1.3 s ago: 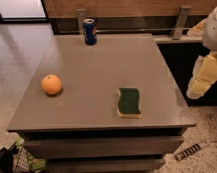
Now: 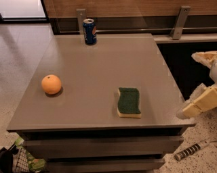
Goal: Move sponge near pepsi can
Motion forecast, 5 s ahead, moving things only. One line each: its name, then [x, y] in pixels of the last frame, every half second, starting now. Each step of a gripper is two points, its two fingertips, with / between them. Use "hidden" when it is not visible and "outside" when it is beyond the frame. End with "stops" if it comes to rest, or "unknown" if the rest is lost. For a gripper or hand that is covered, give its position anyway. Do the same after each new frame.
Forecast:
robot gripper: [178, 115]/[193, 56] [158, 121]/[178, 70] [146, 123]/[168, 76] [137, 123]/[161, 78] [128, 124]/[153, 82] [123, 124]/[149, 82] [121, 123]/[148, 81] [122, 123]/[148, 81] [121, 123]/[142, 87] [120, 116]/[138, 88] [119, 114]/[136, 89]

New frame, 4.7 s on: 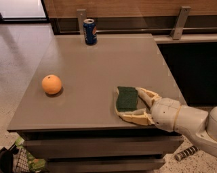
green and yellow sponge: [127, 101] [126, 101] [125, 100] [130, 81] [135, 62] [129, 45] [117, 36] [119, 35] [121, 34] [115, 34] [112, 34]
robot gripper: [119, 114]/[137, 89] [119, 114]/[135, 89] [118, 113]/[134, 88] [124, 93]/[139, 70] [128, 72]/[143, 51] [122, 54]/[136, 36] [110, 43]/[124, 30] [112, 41]/[126, 30] [114, 40]/[128, 29] [107, 40]/[122, 29] [105, 40]/[120, 29]

